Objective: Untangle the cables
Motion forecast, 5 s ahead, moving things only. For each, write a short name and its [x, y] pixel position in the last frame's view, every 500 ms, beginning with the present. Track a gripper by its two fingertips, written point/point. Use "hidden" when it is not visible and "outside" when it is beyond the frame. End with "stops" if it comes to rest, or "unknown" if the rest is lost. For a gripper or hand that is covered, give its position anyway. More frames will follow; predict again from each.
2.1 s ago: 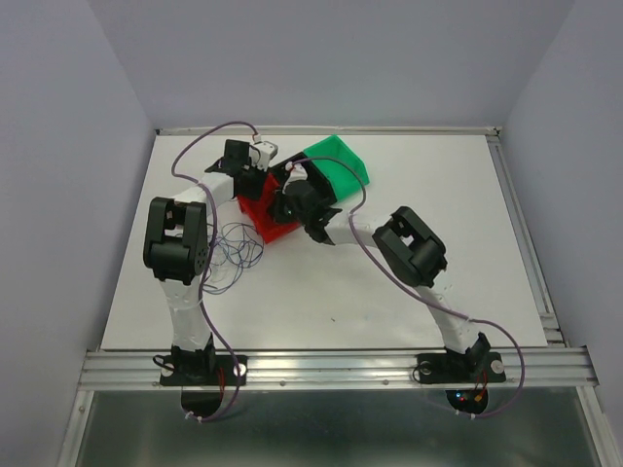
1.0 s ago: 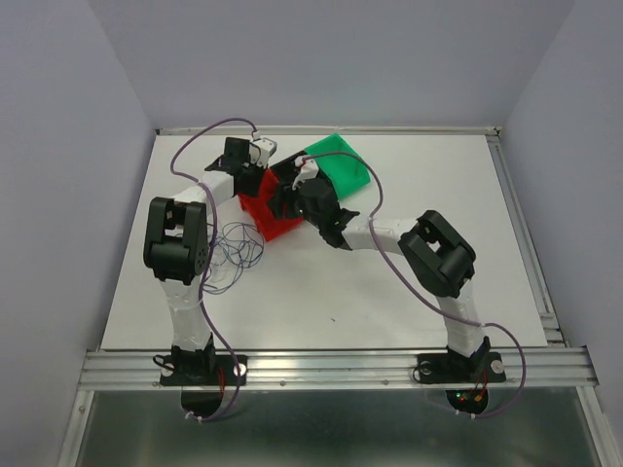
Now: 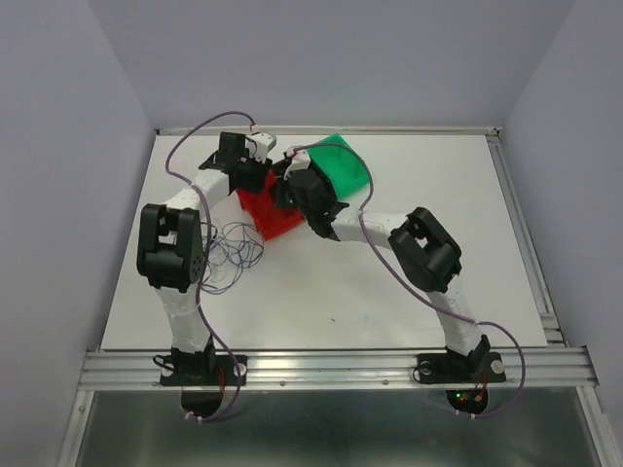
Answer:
robot's left gripper: [253, 181]/[264, 187] [245, 174]/[259, 182] [241, 173]/[257, 183] [234, 184]/[250, 196] [236, 189]/[252, 201] [241, 182]/[258, 195] [231, 165]/[250, 179] [206, 174]/[226, 182] [221, 181]/[235, 186] [234, 175]/[244, 179] [225, 174]/[241, 180]
robot's right gripper: [270, 188]/[270, 188] [274, 191]/[274, 191] [282, 207]/[282, 207] [282, 192]/[282, 192] [278, 170]/[278, 170] [278, 180]/[278, 180] [275, 191]/[275, 191] [271, 205]/[271, 205] [269, 202]/[269, 202] [270, 204]/[270, 204] [273, 207]/[273, 207]

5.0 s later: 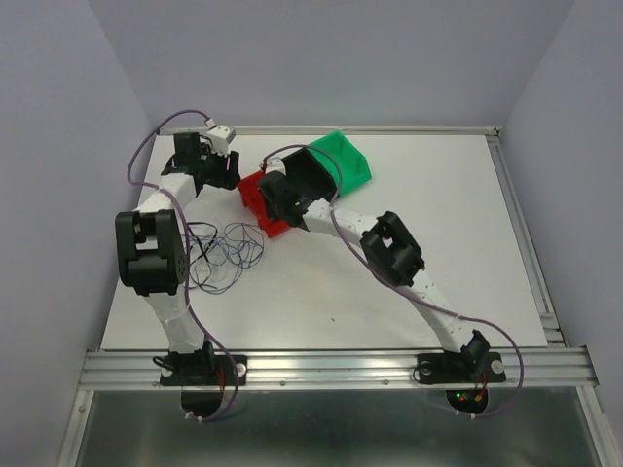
red bin: [270, 201] [277, 209] [283, 217] stops
black bin: [305, 180] [310, 186] [314, 192] stops
robot's left gripper: [225, 174]/[241, 180] [243, 186]/[244, 187] [270, 208]/[271, 209] [264, 203]/[265, 204] [265, 203]/[265, 203] [266, 199]/[267, 199] [266, 199]/[266, 199] [259, 192]/[273, 203] [224, 173]/[247, 192] [226, 231]/[237, 257] [233, 220]/[242, 245]
robot's right gripper: [273, 207]/[273, 207] [279, 211]/[279, 211] [288, 226]/[291, 225] [283, 204]/[300, 202] [305, 180]/[327, 181] [295, 192]/[308, 193] [294, 191]/[294, 191] [290, 200]/[290, 200] [280, 229]/[288, 224] [295, 250]/[311, 238] [306, 254]/[323, 240]

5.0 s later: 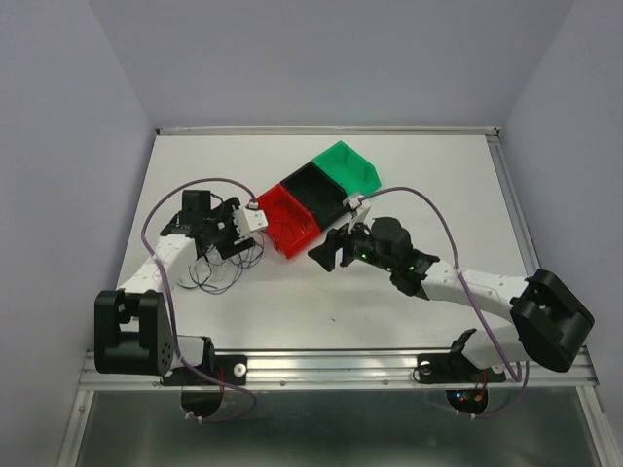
thin blue cable: [232, 253] [233, 253] [242, 237] [222, 215] [232, 239] [240, 235] [242, 236] [243, 238] stops
thin blue cable: [225, 261] [227, 261] [239, 252] [224, 235] [220, 273] [225, 262] [236, 266] [248, 274] [251, 275] [255, 276] [244, 278]
flat black cable: [200, 253] [201, 253] [223, 240] [192, 232] [206, 267] [221, 249] [235, 254] [249, 265] [240, 266] [239, 268] [231, 266]
thin white cable: [218, 257] [221, 257] [240, 245] [220, 237] [221, 276] [234, 257] [239, 262] [243, 272] [248, 274] [251, 274] [244, 271]
robot's left gripper: [234, 219]/[243, 244] [250, 234]/[250, 234] [235, 193]/[235, 193] [197, 144]/[197, 144] [220, 177]/[220, 177] [233, 180]/[233, 180] [242, 175]/[242, 175] [245, 180]/[245, 180] [244, 184]/[244, 184] stops
robot's right gripper: [307, 253]/[323, 240] [306, 253]/[323, 240] [300, 259]/[314, 244] [285, 253]/[291, 228] [268, 291]/[263, 259] [251, 294]/[252, 279] [247, 284]/[250, 269] [245, 276]/[253, 254] [257, 268]/[268, 246] [278, 266]/[290, 242] [269, 275]/[281, 251]

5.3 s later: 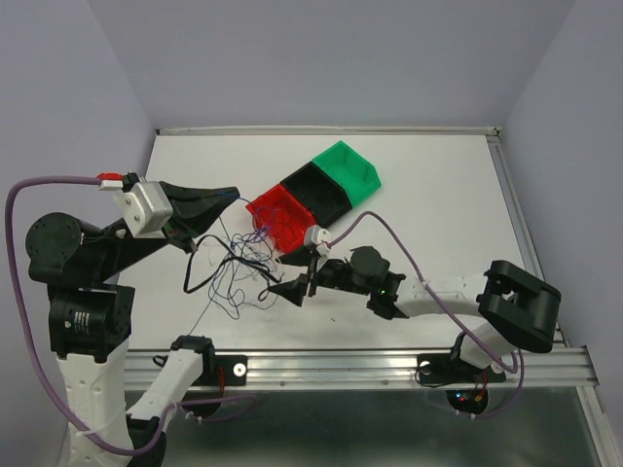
thin blue cable: [244, 243] [239, 246] [216, 208] [182, 181] [167, 200] [202, 200] [214, 211] [197, 195] [269, 194] [293, 197] [300, 188]
thin blue cable: [237, 278] [231, 285] [255, 271] [332, 243] [352, 266] [323, 286] [319, 290] [320, 291] [327, 296] [326, 306] [324, 314]
flat black cable: [226, 265] [217, 275] [233, 265] [286, 267] [306, 277] [298, 279] [297, 279] [301, 278] [308, 278] stops
thin white cable: [240, 269] [231, 281] [264, 266] [345, 241] [353, 263] [331, 270] [326, 275] [326, 279] [326, 286] stops
robot's left gripper: [241, 185]/[241, 185] [241, 187]/[241, 187] [188, 141]/[188, 141] [93, 123]/[93, 123] [50, 135]/[50, 135] [155, 132]/[155, 132] [183, 140]/[183, 140] [153, 106]/[153, 106] [234, 133]/[234, 133] [283, 186]/[283, 186] [292, 175]/[292, 175]
robot's right gripper: [266, 288]/[273, 262] [246, 285]/[247, 272] [279, 270]/[279, 270] [378, 235]/[378, 235] [425, 230]/[449, 242] [335, 260]/[359, 241] [255, 262]/[261, 229] [243, 276]/[243, 276] [263, 225]/[263, 225] [266, 204]/[266, 204] [279, 186]/[279, 186]

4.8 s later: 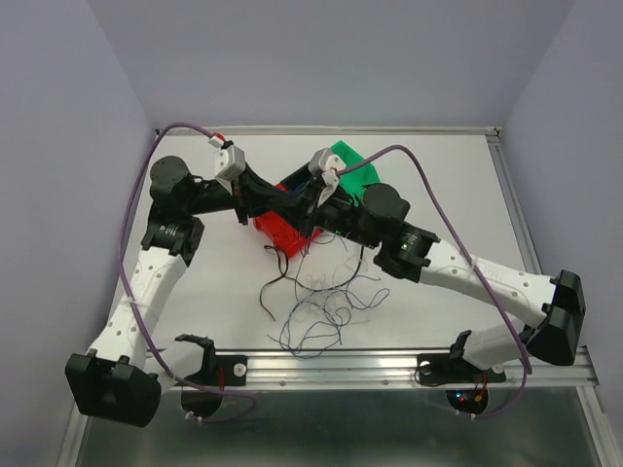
thin blue cable: [297, 199] [305, 170] [324, 157] [324, 176] [319, 183] [318, 190] [319, 194] [321, 195] stops
robot's left gripper: [292, 195]/[292, 195] [302, 127]/[302, 127] [315, 102]/[315, 102] [309, 137]/[309, 137] [304, 149]/[304, 149] [301, 173]/[301, 173] [301, 175]/[301, 175] [299, 175]/[299, 175] [299, 175]/[299, 175] [307, 182]/[307, 182] [301, 179]/[310, 186]
robot's right gripper: [266, 199]/[266, 199] [304, 161]/[304, 161] [317, 139]/[317, 139] [314, 140]/[314, 140] [310, 168]/[310, 168] [309, 169]/[309, 169] [300, 172]/[300, 172] [297, 186]/[304, 183] [303, 174]/[321, 168] [321, 209]/[333, 205] [322, 217]/[332, 213]

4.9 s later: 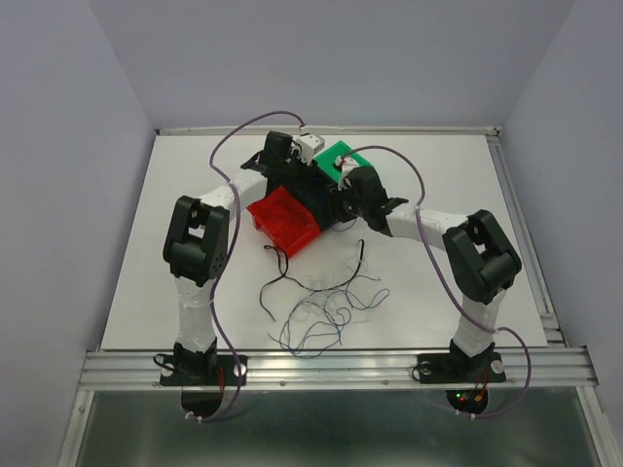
thin blue cable: [323, 200] [316, 197] [314, 197] [314, 194] [314, 190] [313, 186] [313, 185] [312, 192] stops
robot's left gripper: [302, 180]/[310, 186] [300, 169]/[311, 177] [298, 163]/[309, 171] [294, 161]/[305, 171] [277, 188]/[289, 200] [271, 187]/[285, 200] [271, 189]/[285, 202] [273, 192]/[287, 205] [277, 196]/[290, 209] [264, 200]/[279, 213] [221, 172]/[242, 181]
robot's right gripper: [321, 214]/[332, 210] [323, 222]/[330, 219] [327, 222]/[327, 222] [317, 195]/[317, 195] [305, 180]/[305, 180] [300, 170]/[300, 170] [303, 164]/[303, 164] [313, 197]/[313, 197] [308, 197]/[319, 196] [311, 231]/[331, 222] [285, 272]/[300, 259]

